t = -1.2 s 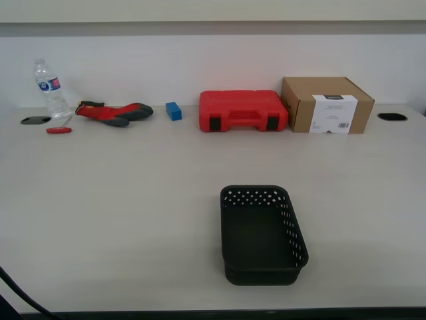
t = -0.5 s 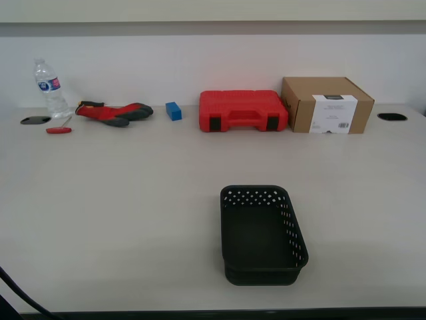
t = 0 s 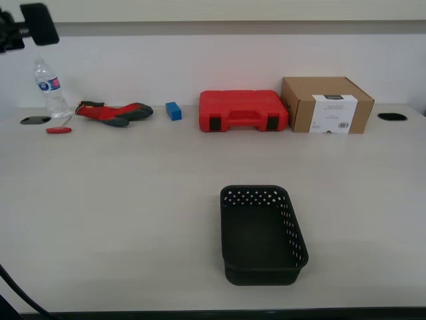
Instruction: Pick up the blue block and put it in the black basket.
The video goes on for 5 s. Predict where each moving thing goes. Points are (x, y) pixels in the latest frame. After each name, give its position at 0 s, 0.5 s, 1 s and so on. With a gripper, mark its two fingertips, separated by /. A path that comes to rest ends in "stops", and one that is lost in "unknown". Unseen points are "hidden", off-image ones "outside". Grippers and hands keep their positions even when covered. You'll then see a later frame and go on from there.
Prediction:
blue rectangular block: hidden hidden hidden hidden hidden hidden (103, 77) (228, 121) (243, 163) (253, 199) (260, 215)
robot's left gripper: (14, 51)/(14, 51) outside outside outside outside outside (108, 77)/(117, 76) (234, 150)/(239, 153) (259, 187)/(264, 196) (243, 193)/(250, 202) (240, 189)/(252, 206)

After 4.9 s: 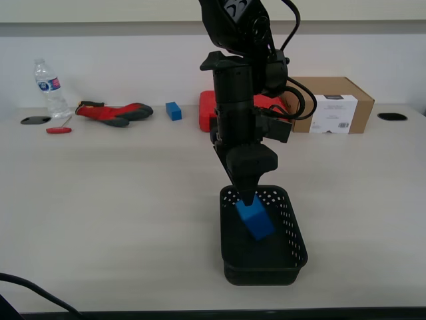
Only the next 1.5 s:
blue rectangular block: (255, 217) (274, 209) stops
robot's left gripper: (238, 189)/(251, 207) (253, 191)/(253, 191) stops

